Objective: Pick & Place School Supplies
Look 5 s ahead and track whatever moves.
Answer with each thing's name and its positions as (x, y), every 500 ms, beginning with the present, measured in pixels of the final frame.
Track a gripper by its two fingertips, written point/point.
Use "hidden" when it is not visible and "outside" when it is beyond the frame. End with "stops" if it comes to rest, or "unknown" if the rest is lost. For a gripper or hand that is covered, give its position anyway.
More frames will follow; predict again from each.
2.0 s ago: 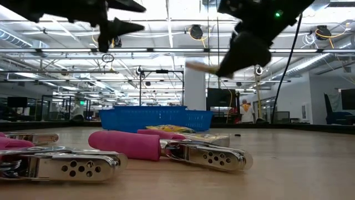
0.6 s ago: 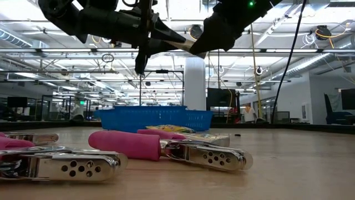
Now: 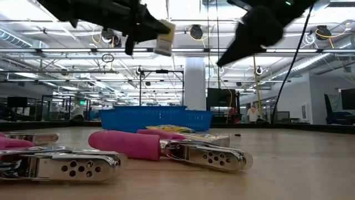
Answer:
small yellow and white box: (165, 38) (140, 66) (126, 83) hidden hidden hidden hidden hidden hidden hidden hidden
yellow and green crayon box: (170, 131) (170, 131) (170, 131) (170, 131) (170, 131) (170, 131) (170, 131) (171, 131) (182, 133) (219, 134) (226, 134)
robot's left gripper: (168, 34)/(169, 32) (135, 63)/(137, 63) (130, 92)/(132, 91) (129, 104)/(132, 104) (136, 95)/(138, 94) (161, 48)/(163, 46) (161, 48)/(163, 45) (161, 48)/(163, 46) stops
robot's right gripper: (221, 59)/(222, 57) (247, 44)/(247, 48) (258, 35)/(256, 43) (258, 35)/(256, 43) (258, 40)/(256, 47) (229, 80)/(226, 82) (187, 103)/(184, 100) (186, 106)/(178, 101) (195, 135)/(185, 126) (244, 119)/(226, 116) (244, 121)/(227, 112)

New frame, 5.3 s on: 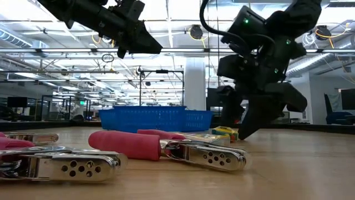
yellow and green crayon box: (225, 134) (230, 135) (221, 135) (210, 135) (211, 135) (210, 129) (208, 115) (205, 88) (201, 64) (197, 56) (196, 55)
flat yellow and grey box: (204, 140) (204, 140) (202, 140) (196, 141) stops
robot's left gripper: (160, 51)/(162, 48) (160, 51)/(162, 49) (160, 51)/(162, 49) (160, 52)/(161, 49) (160, 52)/(161, 50) (160, 52)/(162, 49) (161, 51)/(162, 48) (175, 39)/(176, 35) (174, 51)/(179, 35) (182, 64)/(189, 47) (187, 61)/(193, 43)
robot's right gripper: (248, 131)/(232, 125) (289, 122)/(263, 126) (261, 124)/(243, 116) (234, 131)/(215, 122) (261, 146)/(240, 141) (241, 137)/(229, 133) (227, 106)/(223, 101) (215, 73)/(215, 67) (211, 66)/(212, 60) (208, 60)/(209, 54) (208, 60)/(209, 54)

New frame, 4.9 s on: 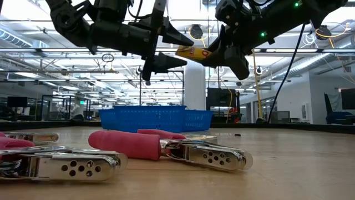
yellow and green crayon box: (196, 54) (195, 56) (169, 65) (144, 75) (126, 89) (123, 101) (120, 108) stops
robot's left gripper: (186, 61)/(193, 43) (188, 57)/(191, 49) (186, 48)/(188, 42) (155, 55)/(158, 52) (125, 82)/(129, 82) (120, 95)/(124, 95) (120, 104)/(125, 104) (118, 104)/(131, 102) (131, 91)/(143, 85) (111, 93)/(124, 87) (119, 100)/(133, 96)
robot's right gripper: (208, 60)/(209, 54) (207, 60)/(207, 54) (205, 58)/(208, 54) (218, 57)/(223, 53) (228, 60)/(233, 57) (225, 61)/(229, 60) stops

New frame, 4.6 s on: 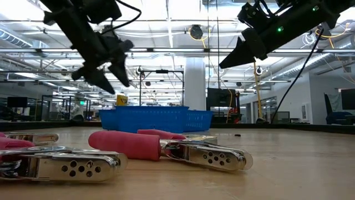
flat yellow and grey box: (195, 141) (195, 141) (195, 141) (195, 141) (195, 141) (195, 141) (195, 141) (195, 141) (196, 140) (199, 140) (202, 140)
robot's left gripper: (115, 93)/(129, 87) (119, 100)/(132, 97) (138, 93)/(149, 89) (122, 88)/(134, 79) (126, 104)/(139, 100) (133, 100)/(145, 97) (151, 63)/(158, 53) (152, 56)/(156, 40) stops
robot's right gripper: (224, 61)/(228, 60) (224, 61)/(227, 60) (224, 61)/(227, 60) (224, 61)/(227, 60) (223, 60)/(227, 60) (223, 60)/(227, 60) (222, 56)/(220, 60) (210, 78)/(200, 77) (200, 129)/(190, 114) (227, 137)/(216, 128) (228, 143)/(220, 137)

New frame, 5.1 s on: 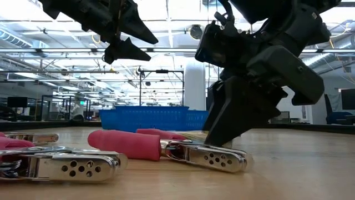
flat yellow and grey box: (203, 139) (191, 89) (180, 49) (175, 52) (176, 54) (145, 74) (119, 92) (120, 99) (122, 102) (128, 107) (132, 111)
robot's left gripper: (150, 57)/(156, 42) (153, 53)/(160, 35) (157, 53)/(164, 36) (165, 60)/(172, 44) (169, 47)/(170, 44) (148, 57)/(149, 55) (117, 87)/(118, 87) (119, 100)/(123, 99) (123, 97)/(130, 95) (124, 96)/(137, 89) (137, 80)/(147, 67)
robot's right gripper: (226, 140)/(219, 136) (212, 96)/(209, 91) (194, 52)/(195, 47) (190, 54)/(191, 50) (188, 55)/(192, 54) (210, 86)/(211, 83) (216, 84)/(217, 82) stops

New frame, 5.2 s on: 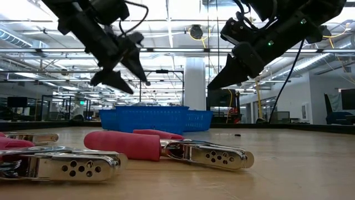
pink-handled metal hole punch: (14, 139) (14, 139) (14, 139) (14, 139) (15, 139) (15, 140) (15, 137) (36, 117) (99, 48) (127, 50) (144, 73)
robot's left gripper: (134, 93)/(146, 82) (134, 105)/(149, 98) (141, 98)/(153, 88) (86, 67)/(95, 42) outside outside outside outside (90, 54)/(91, 53) (122, 67)/(122, 67) (147, 73)/(147, 73)
robot's right gripper: (214, 82)/(215, 82) (213, 81)/(215, 81) (214, 82)/(215, 81) (214, 83)/(216, 82) (209, 75)/(211, 75) (205, 70)/(207, 69) (205, 70)/(207, 70) (205, 70)/(207, 70) (205, 70)/(206, 69) (209, 55)/(209, 57) (219, 49)/(218, 51)

